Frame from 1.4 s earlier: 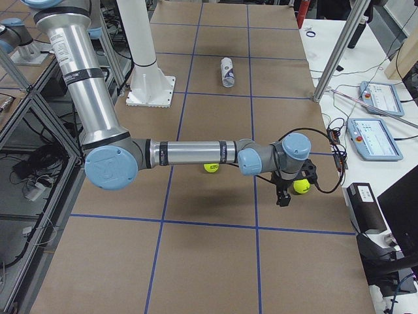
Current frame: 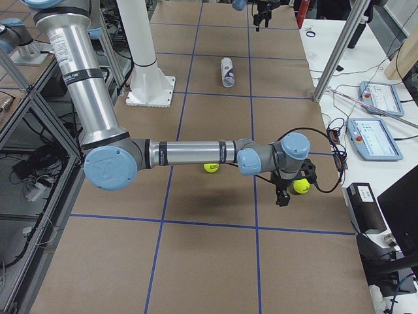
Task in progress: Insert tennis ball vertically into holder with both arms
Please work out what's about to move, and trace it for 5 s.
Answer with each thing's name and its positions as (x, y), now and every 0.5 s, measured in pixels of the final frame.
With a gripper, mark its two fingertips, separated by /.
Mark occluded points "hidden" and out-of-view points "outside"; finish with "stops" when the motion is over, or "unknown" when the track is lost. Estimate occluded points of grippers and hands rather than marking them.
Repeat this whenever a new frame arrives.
tennis ball can: (227, 72) (227, 72) (227, 72) (227, 72) (227, 72) (227, 72) (227, 72) (227, 72) (227, 72) (232, 71) (240, 70)
robot's left gripper: (265, 29)/(257, 33) (264, 45)/(253, 48) (254, 61)/(241, 63) (246, 71)/(232, 72) (241, 77)/(227, 77) (239, 78)/(225, 79) (236, 80)/(222, 80) (235, 82)/(221, 82) (235, 83)/(221, 83) (234, 84)/(222, 84) (244, 80)/(232, 82)

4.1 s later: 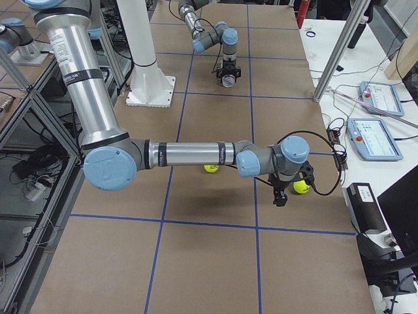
tennis ball can: (227, 72) (234, 71) (241, 70) (247, 69) (250, 69) (253, 68) (250, 71) (240, 77) (238, 78) (236, 79) (234, 80)
robot's left gripper: (234, 83)/(221, 84) (234, 84)/(223, 84) (248, 78)/(236, 80) (262, 64)/(251, 68) (266, 56)/(257, 61) (263, 56)/(255, 60) (257, 59)/(248, 65) (249, 64)/(240, 70) (247, 66)/(238, 72) (244, 68)/(235, 73) (244, 68)/(234, 74)
robot's right gripper: (271, 182)/(276, 203) (271, 181)/(276, 201) (271, 179)/(277, 200) (271, 179)/(277, 199) (272, 178)/(277, 198) (272, 176)/(278, 196) stops

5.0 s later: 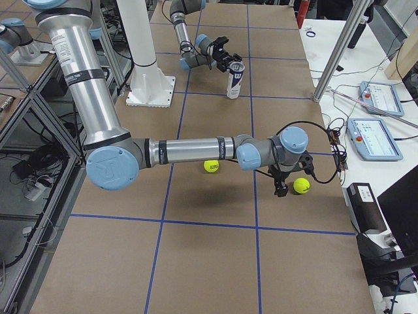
yellow tennis ball: (211, 165) (211, 165) (211, 165) (211, 165) (211, 165) (211, 165) (211, 165) (214, 158) (217, 152) (220, 145) (237, 104)
robot's right gripper: (271, 173)/(277, 193) (270, 167)/(276, 187) (253, 146)/(257, 163) (229, 141)/(234, 158) (216, 146)/(222, 161) (211, 152)/(217, 166) (209, 157)/(215, 171) (208, 158)/(214, 172) (210, 159)/(215, 170) (217, 145)/(221, 155) (237, 101)/(238, 111)

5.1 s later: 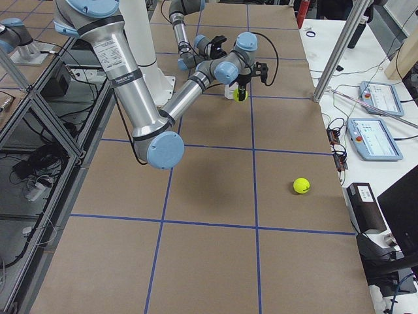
yellow tennis ball: (240, 94) (243, 74) (245, 54) (239, 57) (235, 59) (235, 60) (234, 61) (233, 67) (231, 81) (230, 93) (230, 93)
robot's right gripper: (240, 92)/(241, 102) (247, 61)/(246, 72) (247, 51)/(245, 61) (239, 54)/(237, 64) (236, 56)/(234, 66) (236, 58)/(234, 67) (236, 58)/(234, 68) (236, 59)/(234, 68) (237, 56)/(234, 69) (245, 69)/(243, 82) (276, 112)/(277, 126)

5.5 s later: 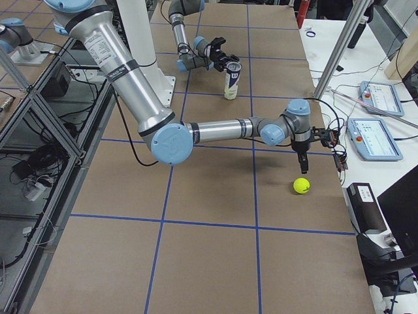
yellow tennis ball: (301, 186) (301, 186) (302, 182) (304, 176) (305, 171) (291, 147) (267, 111) (243, 74) (233, 59) stops
robot's right gripper: (301, 159)/(304, 173) (302, 172)/(305, 186) (300, 178)/(302, 192) (302, 180)/(304, 192) (305, 176)/(307, 186) (295, 128)/(294, 138) (253, 74)/(249, 83) (236, 58)/(232, 67) (236, 55)/(232, 64) (237, 57)/(233, 65) (238, 58)/(233, 67)

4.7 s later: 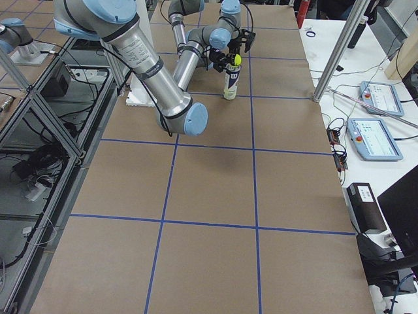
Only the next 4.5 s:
yellow tennis ball: (234, 60) (234, 61) (233, 69) (232, 80) (231, 84) stops
robot's left gripper: (240, 69)/(231, 74) (240, 69)/(231, 74) (240, 69)/(231, 74) (240, 69)/(231, 74) (241, 69)/(231, 74) (242, 67)/(232, 72) (242, 65)/(232, 71) (239, 56)/(229, 62) (238, 54)/(229, 60) (248, 37)/(240, 43)
robot's right gripper: (237, 57)/(233, 66) (238, 58)/(233, 67) (237, 59)/(233, 68) (238, 57)/(232, 69) (244, 60)/(238, 72) (252, 69)/(246, 82) (255, 70)/(249, 83) (256, 71)/(250, 84) (257, 72)/(251, 86) (264, 89)/(260, 103)

